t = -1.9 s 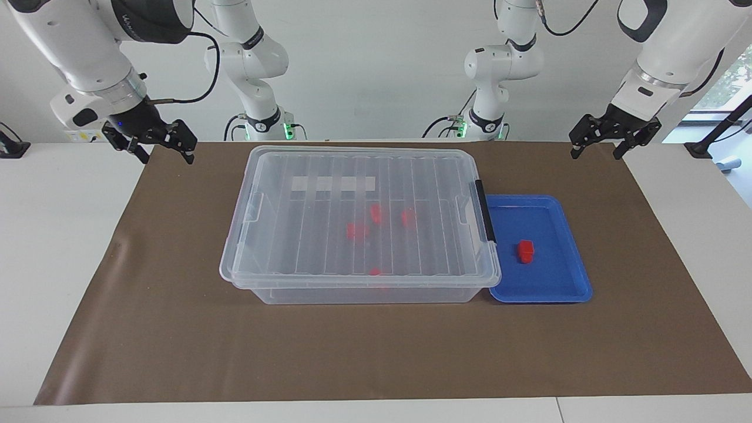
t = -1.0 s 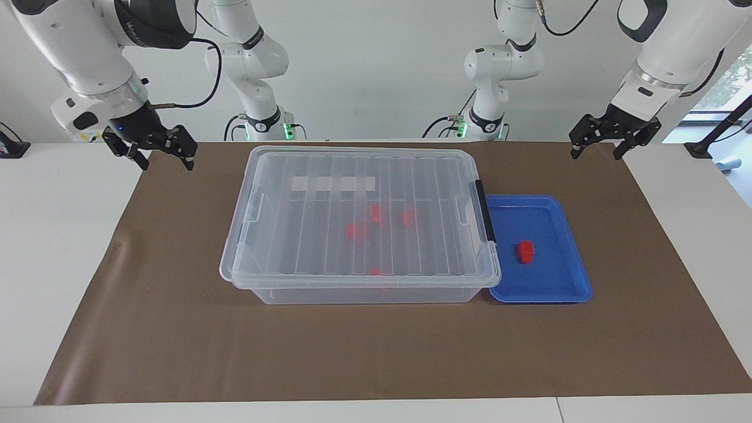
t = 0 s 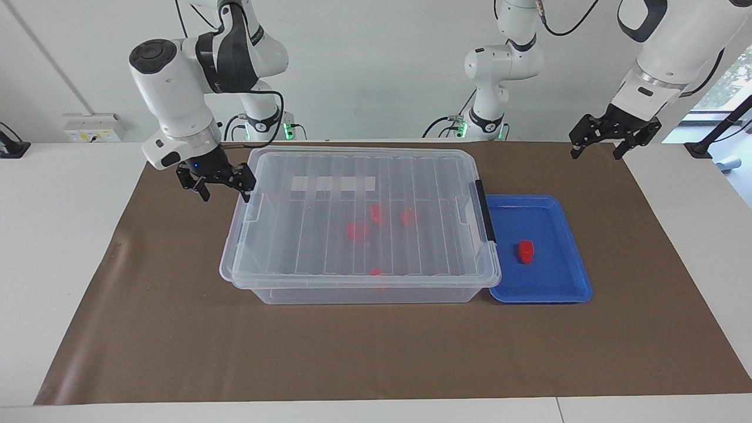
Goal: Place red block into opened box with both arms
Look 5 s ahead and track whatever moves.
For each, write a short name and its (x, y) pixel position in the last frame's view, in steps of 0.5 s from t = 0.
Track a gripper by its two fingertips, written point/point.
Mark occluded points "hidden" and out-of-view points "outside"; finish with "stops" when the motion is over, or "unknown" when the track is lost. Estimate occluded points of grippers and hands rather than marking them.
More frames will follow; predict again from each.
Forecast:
clear plastic lid: (361, 215) (361, 215) (356, 215) (341, 215) (325, 215) (304, 215) (277, 215) (274, 215) stops
robot's left gripper: (578, 155)/(618, 154) (578, 155)/(618, 154) (578, 155)/(618, 154) (578, 155)/(618, 154) (578, 155)/(618, 154) (577, 155)/(617, 154) (552, 179)/(590, 180) (527, 217)/(562, 219) (515, 239)/(547, 242) (511, 244)/(542, 249) (521, 249)/(532, 251)
robot's right gripper: (211, 202)/(248, 204) (214, 209)/(250, 211) (207, 211)/(243, 212) (193, 213)/(229, 213) (176, 215)/(213, 213) (155, 214)/(193, 211) (132, 211)/(170, 207) (130, 211)/(169, 206) (124, 210)/(163, 205) (129, 205)/(169, 199) (138, 174)/(180, 171)

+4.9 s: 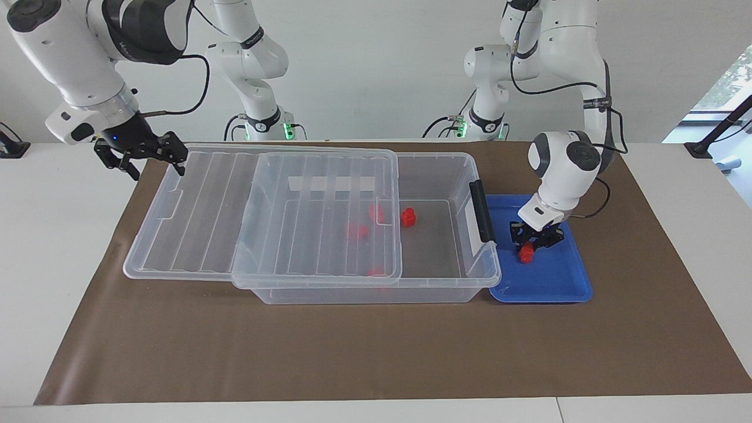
red block: (525, 251) (537, 234) (536, 205) (474, 208) (443, 229) (434, 245) (432, 254) stops
robot's left gripper: (521, 249)/(533, 251) (532, 230)/(544, 232) (524, 196)/(538, 197) (458, 199)/(471, 200) (435, 232)/(447, 232) (426, 248)/(438, 248) (425, 252)/(446, 253) (425, 240)/(458, 241) (436, 207)/(472, 207) (491, 202)/(528, 198) (529, 192)/(568, 189)
robot's right gripper: (138, 177)/(181, 174) (135, 158)/(176, 154) (127, 154)/(169, 152) (132, 154)/(176, 151) (134, 159)/(177, 157) (131, 161)/(175, 160) (128, 159)/(171, 158) (120, 158)/(160, 158) (107, 164)/(114, 164) (104, 186)/(104, 186) (119, 196)/(119, 196)

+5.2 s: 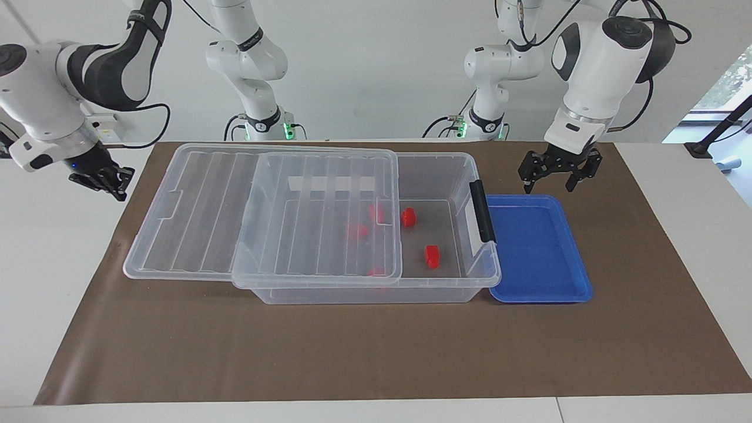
clear plastic lid: (269, 215) (269, 215) (276, 215) (309, 215) (340, 215) (353, 215) (362, 215) stops
robot's left gripper: (531, 189)/(570, 187) (540, 184)/(579, 182) (565, 165)/(606, 164) stops
robot's right gripper: (125, 200)/(125, 200) (150, 214)/(150, 214) (156, 215)/(156, 215) (188, 219)/(189, 219) (216, 219)/(216, 219) (231, 218)/(232, 218) (235, 217)/(235, 217) (227, 206)/(227, 206) (181, 166)/(195, 167) (148, 159)/(188, 162) (144, 163)/(184, 166)

